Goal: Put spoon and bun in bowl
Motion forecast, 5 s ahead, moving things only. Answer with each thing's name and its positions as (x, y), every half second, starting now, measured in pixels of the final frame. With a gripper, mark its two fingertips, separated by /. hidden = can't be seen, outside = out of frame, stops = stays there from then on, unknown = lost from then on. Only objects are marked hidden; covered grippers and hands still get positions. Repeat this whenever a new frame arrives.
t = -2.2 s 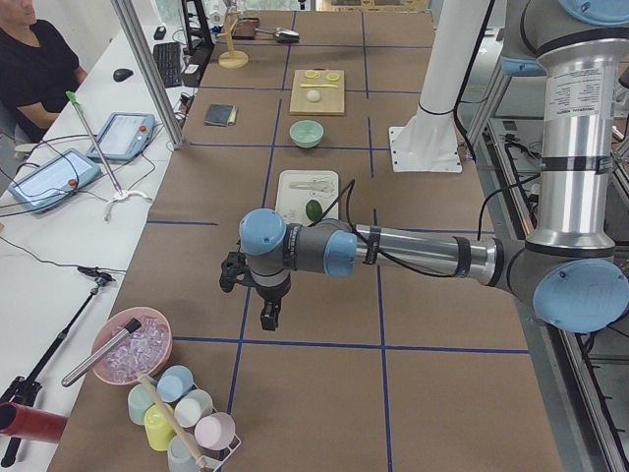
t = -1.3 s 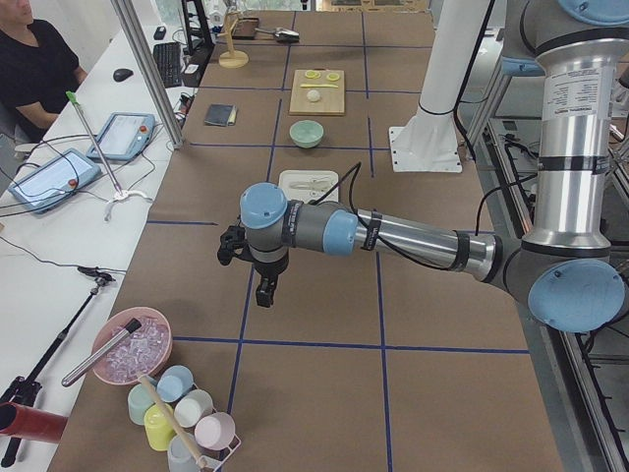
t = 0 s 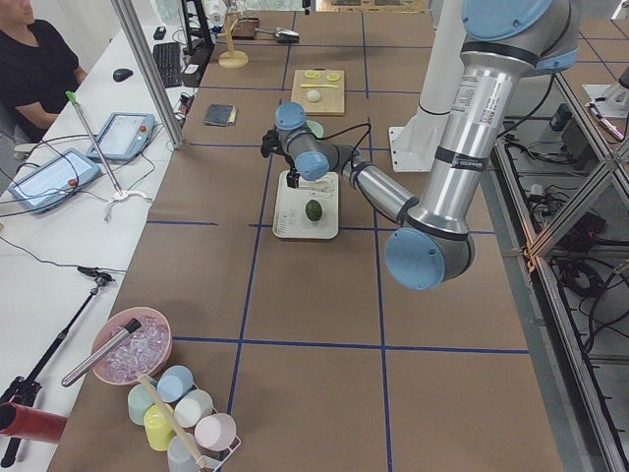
white spoon: (310, 185) (310, 185) (310, 185) (310, 185) (310, 185) (310, 185) (310, 184) (311, 182) (309, 172) (298, 133) (296, 127)
robot's left gripper: (299, 184)/(307, 163) (300, 189)/(307, 170) (296, 192)/(303, 175) (295, 191)/(301, 176) (295, 191)/(301, 177) (297, 190)/(300, 180) (298, 191)/(301, 182) (299, 187)/(301, 184) (297, 163)/(299, 160) (294, 129)/(295, 125) (293, 124)/(295, 121)

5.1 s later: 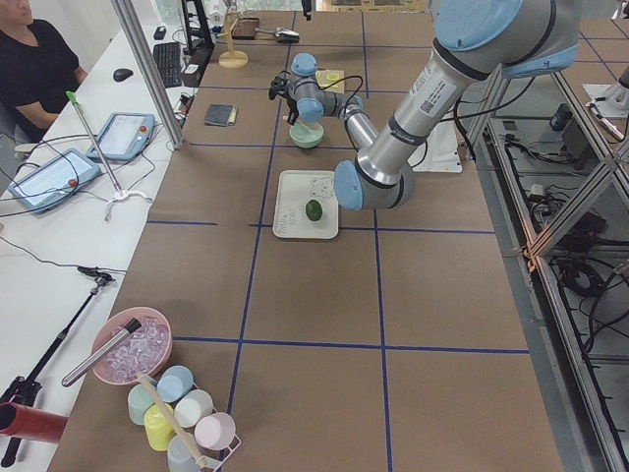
robot's left gripper: (294, 125)/(295, 122) (286, 130)/(292, 116) (279, 149)/(288, 132) (260, 163)/(272, 146) (256, 163)/(269, 146) (256, 163)/(269, 146) (256, 162)/(269, 145) (257, 160)/(270, 142) stops
robot's right gripper: (309, 19)/(306, 15) (309, 24)/(306, 21) (305, 40)/(303, 35) (304, 80)/(304, 71) (310, 96)/(312, 86) (312, 97)/(314, 87) (313, 95)/(314, 92) (309, 99)/(310, 97) (300, 108)/(301, 107) (302, 119)/(303, 118) (306, 125)/(308, 123)

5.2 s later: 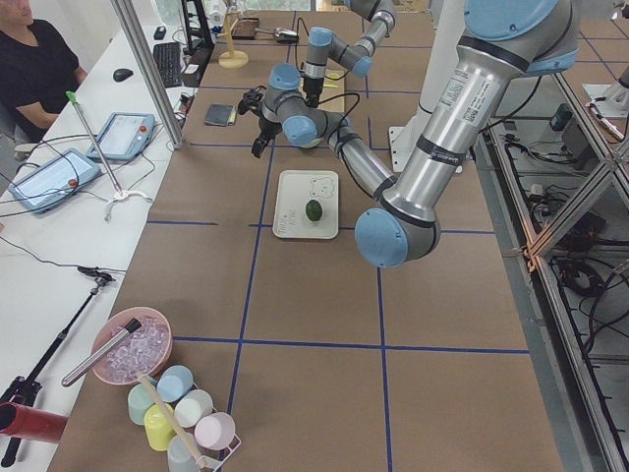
robot's left gripper: (257, 156)/(271, 139) (258, 163)/(272, 146) (252, 196)/(268, 180) (235, 241)/(258, 224) (258, 308)/(279, 282) (268, 317)/(281, 286) (262, 313)/(275, 281) (256, 307)/(272, 277) (252, 301)/(268, 271) stops
robot's right gripper: (305, 125)/(310, 120) (300, 113)/(307, 107) (298, 71)/(303, 64) (303, 32)/(303, 24) (310, 14)/(309, 7) (310, 12)/(309, 5) (305, 12)/(305, 5) stops

